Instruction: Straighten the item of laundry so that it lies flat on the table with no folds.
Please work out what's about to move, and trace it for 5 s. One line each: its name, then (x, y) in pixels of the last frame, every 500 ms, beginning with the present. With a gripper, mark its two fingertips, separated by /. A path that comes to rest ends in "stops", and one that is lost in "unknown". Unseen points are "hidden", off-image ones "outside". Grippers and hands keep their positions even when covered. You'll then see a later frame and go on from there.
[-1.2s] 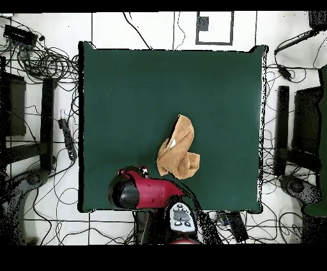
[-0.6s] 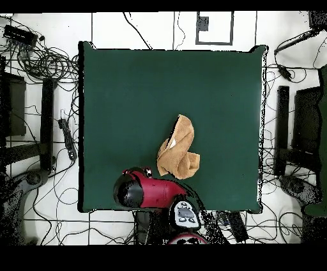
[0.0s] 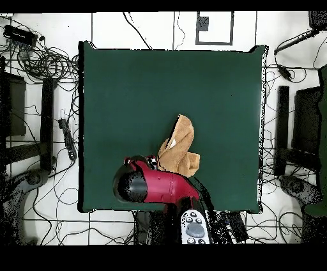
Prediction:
gripper: (140, 157)/(151, 157) (152, 147)/(163, 147) (162, 153)/(172, 154) (164, 156)/(173, 157) (164, 155)/(173, 156) (162, 154)/(171, 155) (161, 141)/(171, 142) (161, 130)/(171, 132) (157, 137)/(167, 138) (162, 154)/(171, 155) (168, 147)/(178, 149)

